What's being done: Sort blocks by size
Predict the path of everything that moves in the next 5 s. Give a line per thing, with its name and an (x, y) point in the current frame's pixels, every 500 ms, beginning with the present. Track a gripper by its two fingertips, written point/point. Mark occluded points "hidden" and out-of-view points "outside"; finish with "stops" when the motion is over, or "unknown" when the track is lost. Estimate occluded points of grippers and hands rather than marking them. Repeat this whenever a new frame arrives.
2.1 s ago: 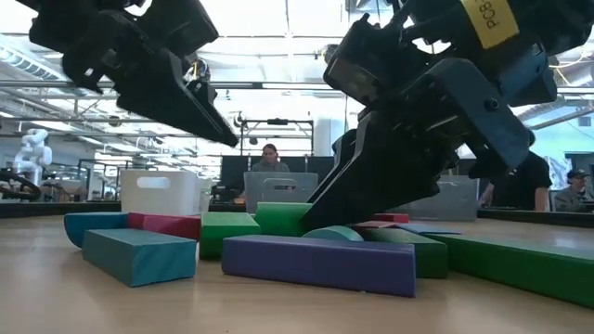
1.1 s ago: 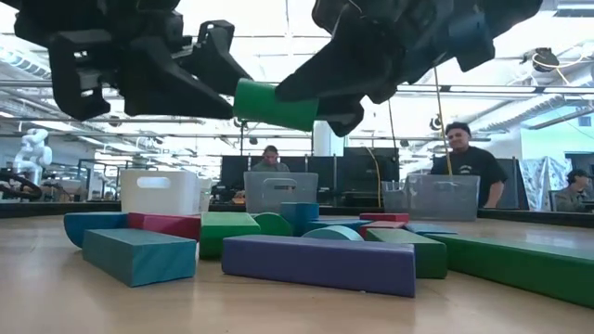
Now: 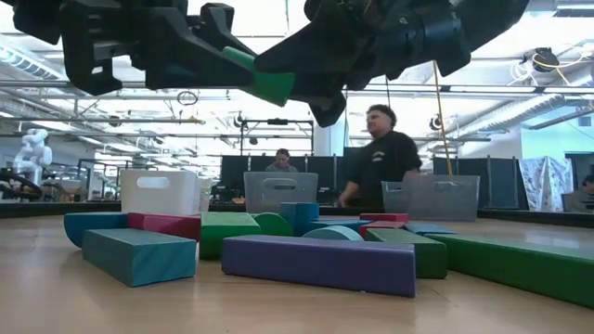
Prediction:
green cylinder block: (257, 76) (232, 78) (208, 79) (185, 106) hidden hidden hidden hidden hidden hidden hidden
blue rounded block: (300, 219) (300, 219) (300, 219) (300, 219) (300, 219) (300, 219) (300, 219) (300, 219) (295, 219) (286, 219) (284, 219)
robot's left gripper: (269, 73)/(255, 81) (255, 61)/(250, 68) (208, 53)/(212, 56) (179, 108)/(187, 111) (171, 149)/(181, 152) (166, 178)/(175, 181) (163, 182)/(177, 186) (186, 146)/(200, 147) (229, 107)/(233, 99) (237, 101)/(234, 89) (257, 112)/(257, 101)
robot's right gripper: (256, 61)/(254, 80) (254, 88)/(261, 110) (262, 115)/(274, 131) (274, 125)/(283, 140) (277, 130)/(285, 144) (280, 135)/(288, 148) (282, 139)/(289, 150) (304, 180)/(311, 180) (306, 217)/(309, 212) (297, 213)/(298, 210) (296, 213)/(297, 211)

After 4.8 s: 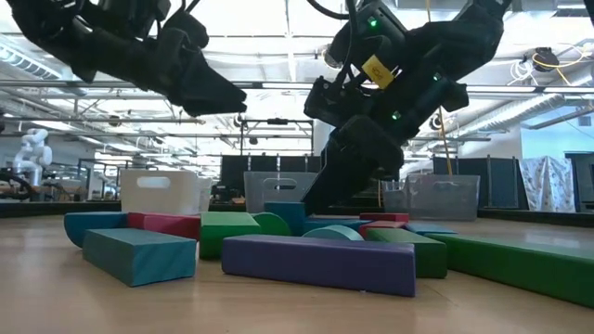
small blue cube: hidden hidden (282, 183) hidden hidden hidden hidden (249, 148) hidden hidden hidden
robot's left gripper: (247, 110)/(246, 99) (261, 119)/(258, 110) (259, 102)/(245, 105) (253, 100)/(233, 114) (251, 105)/(232, 116) (252, 115)/(234, 127) (258, 147)/(242, 170) (254, 154)/(234, 181) (268, 129)/(253, 151) (265, 133)/(259, 143) (268, 111)/(268, 118)
robot's right gripper: (296, 213)/(297, 211) (296, 212)/(297, 212) (291, 183)/(291, 183) (284, 142)/(284, 143) (292, 186)/(298, 190) (298, 223)/(305, 221) (282, 207)/(286, 209) (257, 148)/(259, 159) (253, 136)/(254, 148) (250, 127)/(252, 144) (292, 138)/(298, 151)

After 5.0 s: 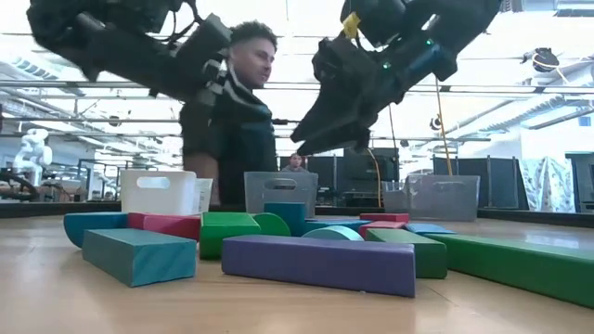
small blue cube: hidden (274, 112) (283, 135) (279, 171) hidden hidden hidden hidden hidden hidden hidden
robot's left gripper: (268, 111)/(268, 118) (280, 111)/(282, 114) (286, 141)/(288, 143) (282, 170)/(285, 172) (279, 168)/(287, 171) (270, 123)/(271, 125) (250, 133)/(241, 131) (237, 155)/(226, 155) (238, 156)/(227, 156) (240, 154)/(229, 153) (245, 150)/(236, 149)
robot's right gripper: (292, 138)/(298, 151) (302, 144)/(307, 155) (314, 160)/(319, 168) (338, 191)/(342, 196) (339, 195)/(343, 200) (329, 179)/(329, 185) (302, 167)/(304, 177) (277, 186)/(280, 192) (285, 218)/(288, 221) (292, 230)/(293, 230) (296, 236)/(295, 233)

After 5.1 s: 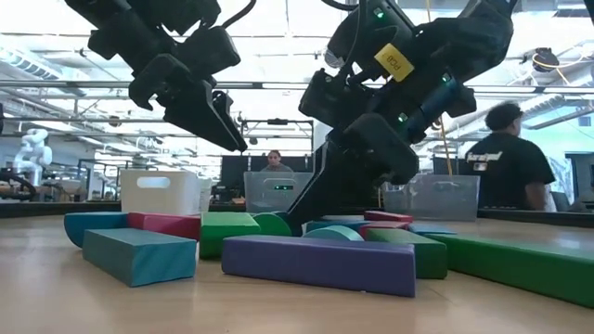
blue rounded block: (285, 224) (286, 224) (274, 201) (259, 139) (248, 100) (249, 103) (257, 119) (264, 127) (269, 135) (271, 155) (276, 165)
robot's left gripper: (244, 151)/(235, 150) (244, 151)/(235, 150) (243, 147)/(229, 151) (246, 118)/(226, 133) (259, 94)/(233, 111) (259, 81)/(241, 92) (263, 90)/(254, 97) (276, 121)/(273, 127) (275, 119)/(275, 123) (274, 156)/(275, 160) (281, 166)/(283, 167)
robot's right gripper: (296, 237)/(295, 233) (292, 238)/(288, 232) (281, 216)/(280, 216) (261, 123)/(260, 135) (251, 93)/(249, 107) (248, 82)/(246, 98) (243, 86)/(245, 105) (277, 120)/(284, 126) (305, 111)/(310, 115) (290, 161)/(293, 162) (280, 143)/(282, 141)

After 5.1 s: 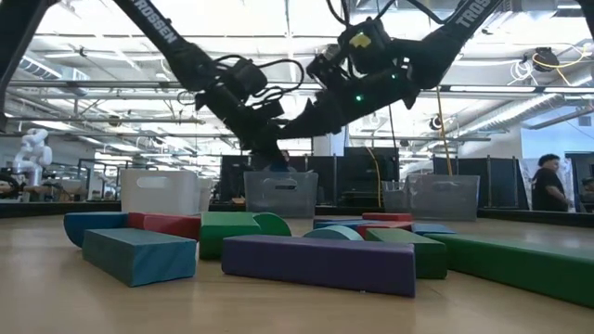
small pale green block: (243, 218) (243, 218) (243, 218) (243, 218) (243, 218) (243, 218) (256, 182) (268, 146) (271, 126) (267, 116) (264, 106)
robot's left gripper: (282, 167)/(285, 167) (275, 169)/(280, 168) (258, 147)/(260, 144) (242, 154)/(244, 150) (247, 147)/(250, 144) (245, 148)/(248, 146) (238, 151)/(240, 150) (252, 128)/(243, 135) (274, 106)/(262, 118) (280, 106)/(274, 116) (277, 110)/(274, 115)
robot's right gripper: (276, 135)/(280, 136) (274, 157)/(273, 163) (253, 165)/(250, 170) (261, 192)/(250, 189) (247, 220)/(233, 215) (249, 228)/(239, 225) (250, 208)/(244, 209) (268, 142)/(263, 152) (264, 98)/(256, 114) (263, 91)/(255, 108) (260, 101)/(255, 119)

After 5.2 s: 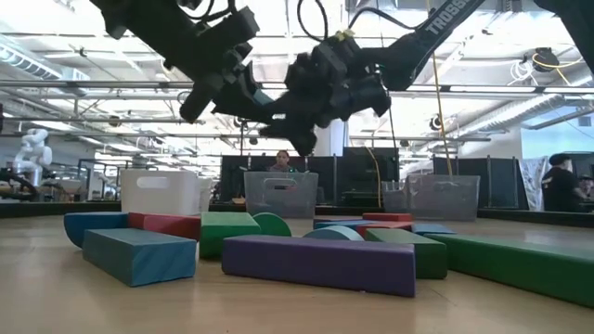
small pale green block: (263, 102) (267, 120) hidden hidden hidden hidden hidden hidden hidden hidden hidden
green half-round block: (268, 225) (268, 225) (268, 225) (268, 225) (268, 225) (268, 225) (268, 225) (262, 224) (257, 224) hidden (239, 221)
robot's left gripper: (274, 113)/(272, 119) (274, 128)/(274, 132) (279, 154)/(281, 155) (288, 170)/(291, 172) (287, 168)/(291, 171) (275, 143)/(275, 143) (247, 144)/(245, 141) (238, 151)/(234, 149) (221, 155)/(214, 152) (215, 173)/(207, 170) (219, 198)/(211, 197)
robot's right gripper: (264, 118)/(261, 136) (282, 168)/(283, 181) (280, 165)/(283, 178) (312, 142)/(315, 152) (339, 134)/(342, 143) (331, 150)/(326, 157) (291, 182)/(283, 186) (262, 235)/(255, 232) (253, 224)/(252, 227) (244, 217)/(251, 222) (212, 242)/(226, 243)

